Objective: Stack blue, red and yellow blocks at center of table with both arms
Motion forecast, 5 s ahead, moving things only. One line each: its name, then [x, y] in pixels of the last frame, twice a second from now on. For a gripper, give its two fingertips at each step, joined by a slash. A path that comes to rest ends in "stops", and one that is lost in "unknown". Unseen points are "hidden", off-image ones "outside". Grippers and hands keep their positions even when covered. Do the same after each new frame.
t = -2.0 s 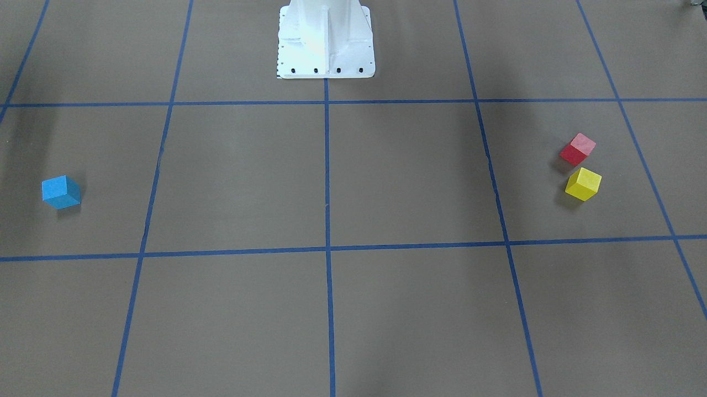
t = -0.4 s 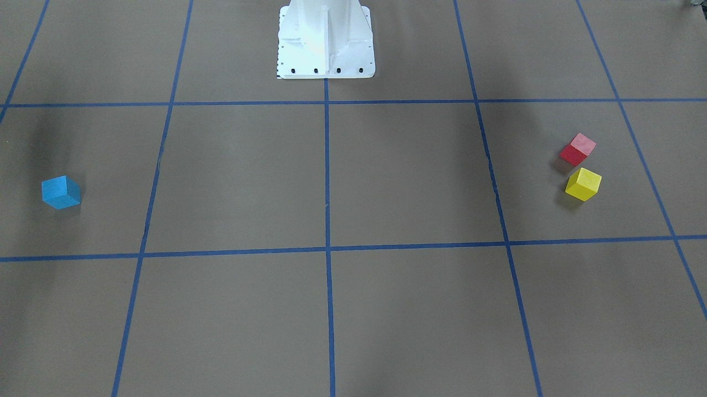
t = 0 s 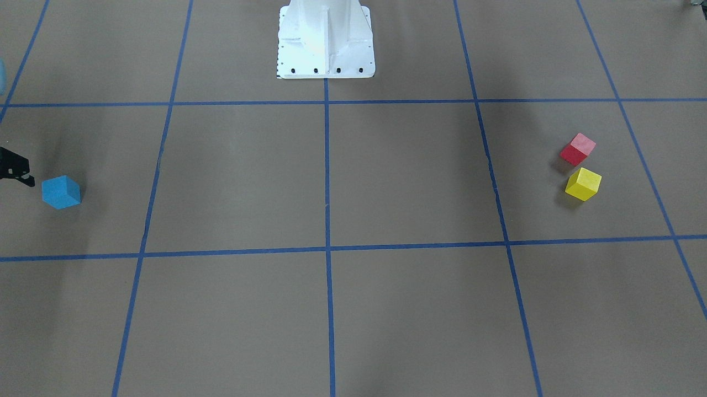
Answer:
blue block: [61, 192] [61, 192] [67, 192] [79, 192] [90, 192] [156, 190] [270, 187] [308, 186] [328, 185] stops
robot's left gripper: outside outside outside outside outside outside outside outside outside outside outside/[690, 141]
robot's right gripper: [30, 182]/outside [66, 176]/[25, 190] [78, 176]/[39, 189] [80, 184]/[52, 194] [89, 184]/[66, 193] [188, 176]/[163, 182] [311, 183]/[288, 184] [329, 184]/[308, 184] [333, 184]/[311, 183] [344, 182]/[308, 182] [330, 190]/[289, 191]

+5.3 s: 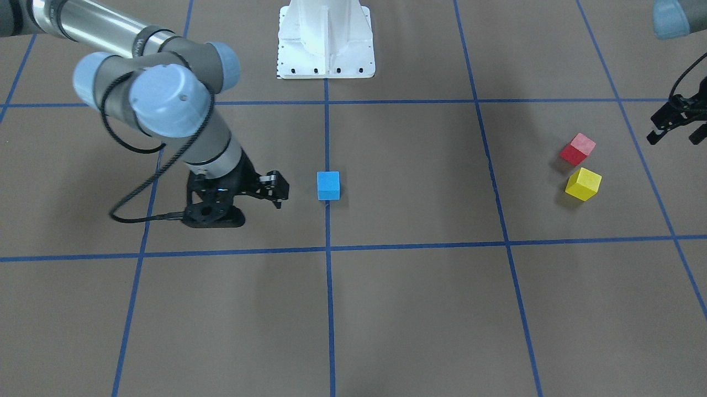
red block: [578, 149] [578, 149] [578, 149] [578, 149] [578, 149] [580, 148] [582, 148] [582, 144] [523, 145] [443, 150] [377, 154]
robot's left gripper: [679, 142]/[641, 143] [642, 139]/[608, 146] [624, 135]/[597, 147] [607, 135]/[580, 149] [597, 134]/[570, 148] [592, 138]/[566, 152] [588, 145]/[571, 154] [587, 142]/[569, 147] [560, 130]/[538, 131] [470, 136]/[444, 135] [385, 162]/[359, 159]
robot's right gripper: [266, 204]/[223, 206] [202, 217]/[156, 223] [195, 220]/[149, 226] [194, 222]/[147, 227] [194, 221]/[148, 227] [194, 221]/[148, 227] [195, 220]/[148, 226] [194, 220]/[148, 226] [185, 221]/[138, 226] [146, 229]/[97, 235] [29, 240]/outside

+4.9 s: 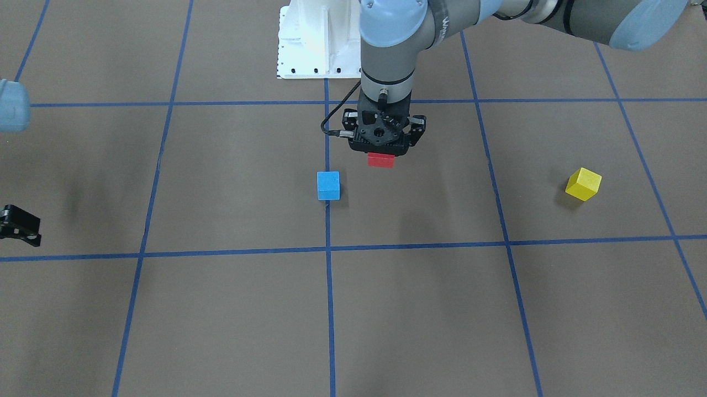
red block: [381, 153] [362, 158] [343, 163] [328, 168] [328, 176] stops
robot's left gripper: [397, 155]/[371, 152] [360, 179]/[335, 177] [342, 170]/[318, 169] [341, 174]/[317, 172] [338, 180]/[315, 179] [345, 178]/[307, 177] [357, 169]/[313, 167] [480, 178]/[434, 171] [587, 179]/[542, 168] [602, 183]/[562, 167] [610, 181]/[570, 167]
robot's right gripper: [58, 238]/[5, 247] outside outside outside outside outside outside outside outside stops

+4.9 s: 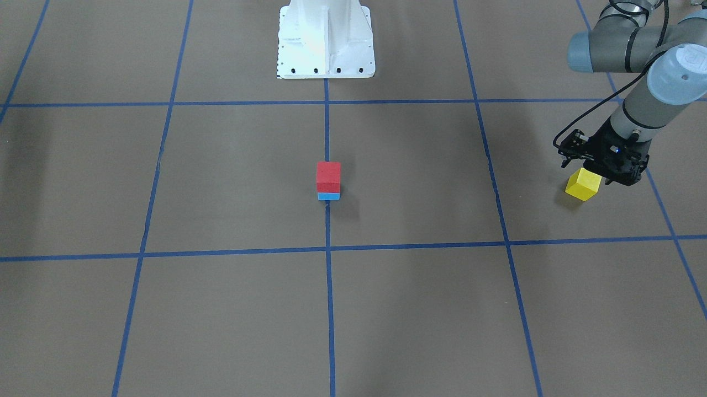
yellow block: [583, 184] [583, 184] [583, 184] [577, 179] [564, 168] [550, 157] [461, 138] [380, 130] [336, 148] [334, 155] [332, 162]
robot's left gripper: [609, 181]/[569, 166] [612, 184]/[573, 171] [613, 192]/[575, 179] [611, 192]/[574, 182] [595, 186]/[572, 179] [567, 161]/[541, 154] [470, 137]/[441, 133] [391, 138]/[363, 136] [346, 152]/[319, 150] [343, 160]/[317, 159] [342, 168]/[315, 167]

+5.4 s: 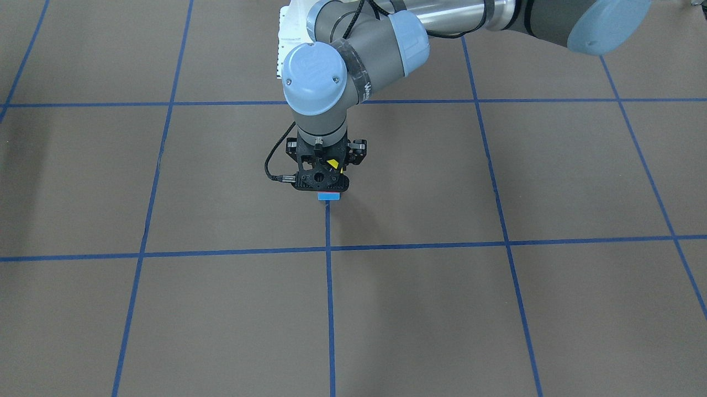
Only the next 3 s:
robot's left gripper: [342, 169]/[316, 168] [345, 166]/[307, 165] [351, 157]/[305, 156] [458, 114]/[409, 109] [682, 145]/[629, 134] outside outside

